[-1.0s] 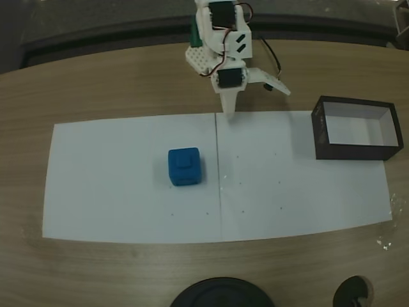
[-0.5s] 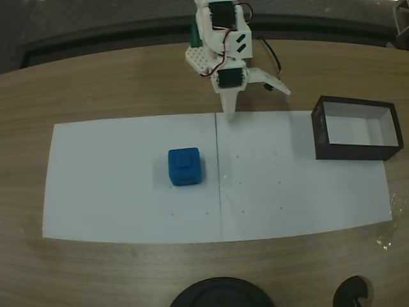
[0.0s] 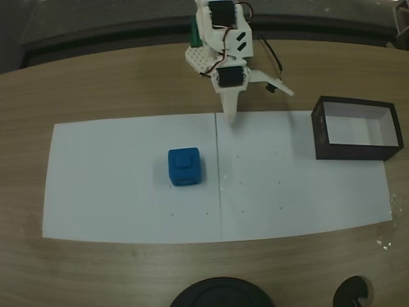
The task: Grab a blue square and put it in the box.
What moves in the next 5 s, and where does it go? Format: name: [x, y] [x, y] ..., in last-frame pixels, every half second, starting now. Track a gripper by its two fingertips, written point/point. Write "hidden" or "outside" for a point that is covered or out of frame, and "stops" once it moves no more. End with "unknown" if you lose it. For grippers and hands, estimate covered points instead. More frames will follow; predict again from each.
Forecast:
blue cube: [185, 166] [185, 166] [185, 166] [186, 166] [220, 156] [288, 134] [356, 111] [356, 115] [352, 132] stops
white robot gripper: [231, 124]/[230, 120] [210, 136]/[210, 131] [192, 170]/[194, 151] [185, 187]/[188, 159] [221, 168]/[219, 151] [295, 142]/[283, 131] [369, 115]/[347, 111] [367, 111]/[348, 107] [336, 92]/[327, 91] [225, 64]/[225, 66] [210, 84]/[211, 83]

